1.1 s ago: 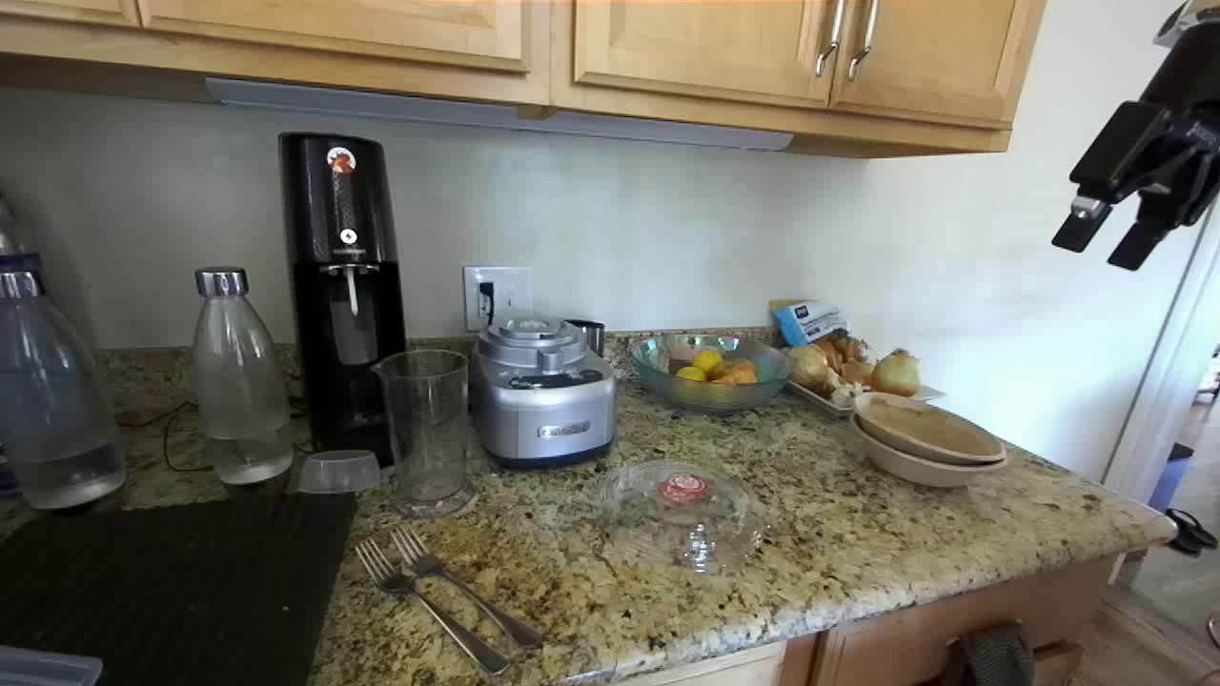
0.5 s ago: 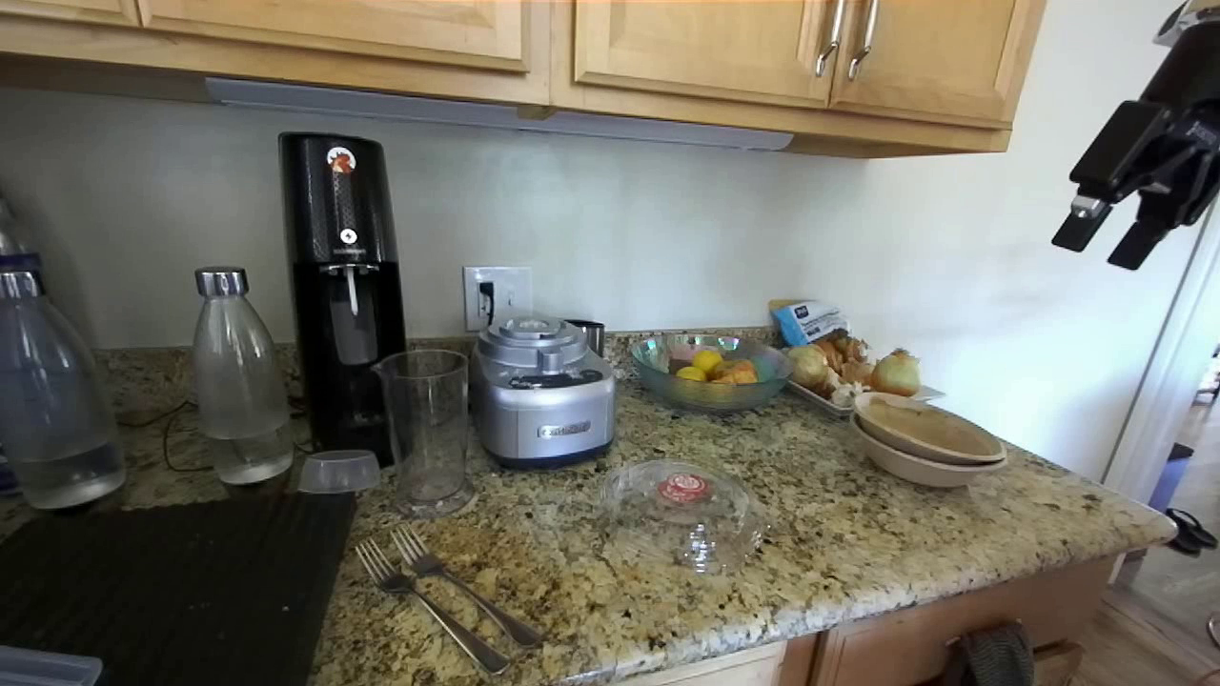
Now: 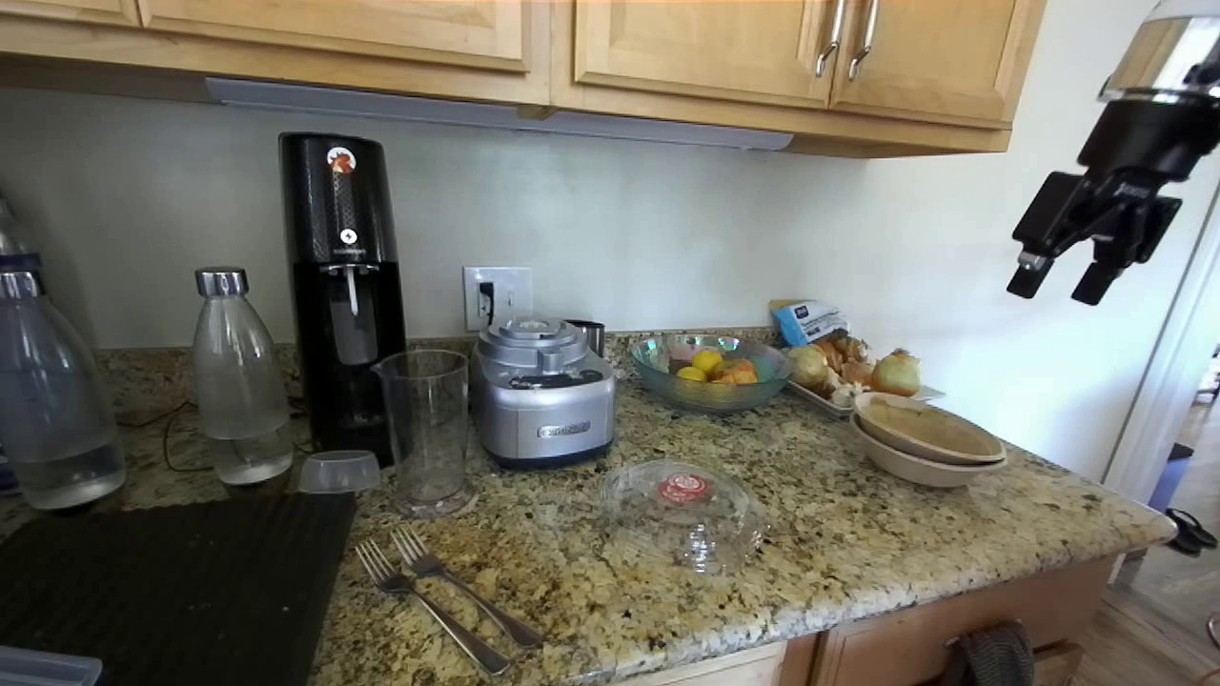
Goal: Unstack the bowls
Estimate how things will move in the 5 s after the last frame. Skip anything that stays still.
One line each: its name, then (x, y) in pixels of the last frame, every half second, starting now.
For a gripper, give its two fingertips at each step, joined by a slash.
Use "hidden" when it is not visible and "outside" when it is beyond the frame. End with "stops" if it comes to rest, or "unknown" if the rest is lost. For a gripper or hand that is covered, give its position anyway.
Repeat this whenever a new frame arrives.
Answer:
beige oval paper bowl: (926, 434) (926, 434) (926, 434) (926, 434) (926, 434) (926, 434) (928, 434) (930, 434) (926, 433) (921, 431) (915, 389)
gripper: (1081, 297)/(1023, 291) (1029, 344)/(973, 349) (1016, 349)/(961, 353) (993, 361)/(949, 378) (931, 380)/(906, 407) (915, 387)/(894, 419) (903, 401)/(881, 433) (900, 424)/(885, 446) (884, 430)/(880, 435) (882, 418)/(880, 420) (881, 378)/(880, 380)

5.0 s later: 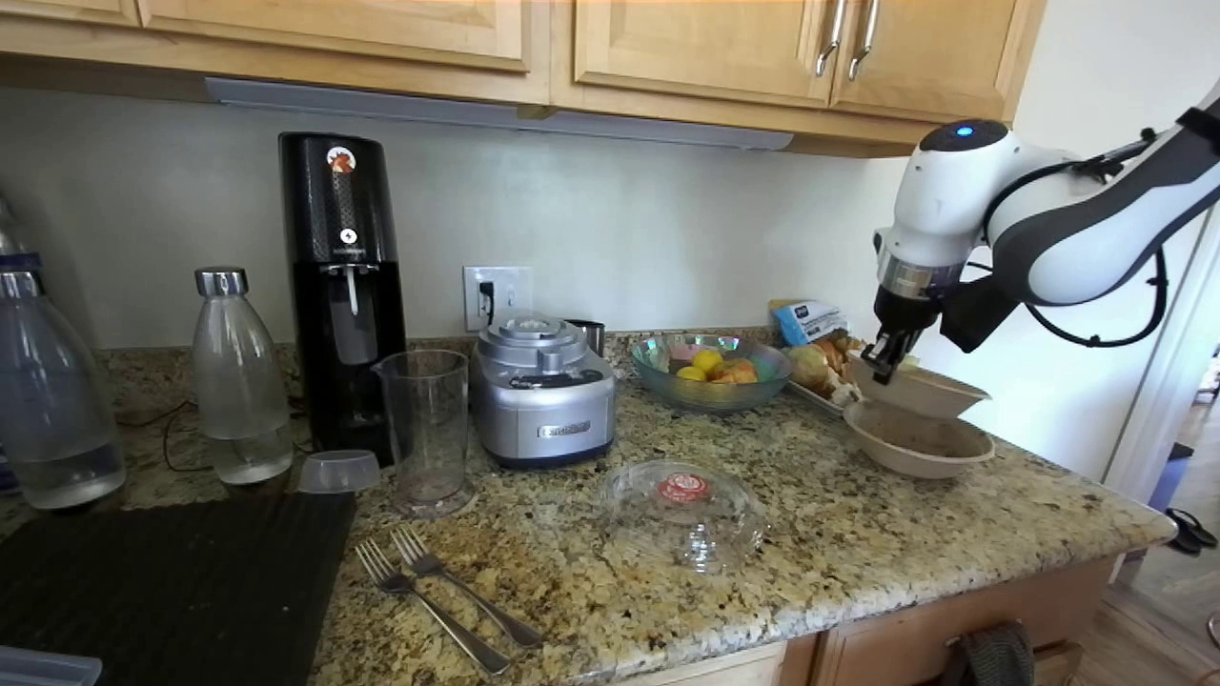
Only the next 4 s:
beige oval paper bowl: (915, 389) (890, 371) (852, 387) (835, 427) (830, 460) (824, 470) stops
gripper: (881, 378)/(880, 380) (857, 359)/(855, 361) (813, 377)/(812, 379) (799, 434)/(798, 436) (801, 481)/(800, 483) (797, 493)/(797, 496) (802, 473)/(792, 497) (820, 426)/(795, 461) (849, 360)/(819, 384)

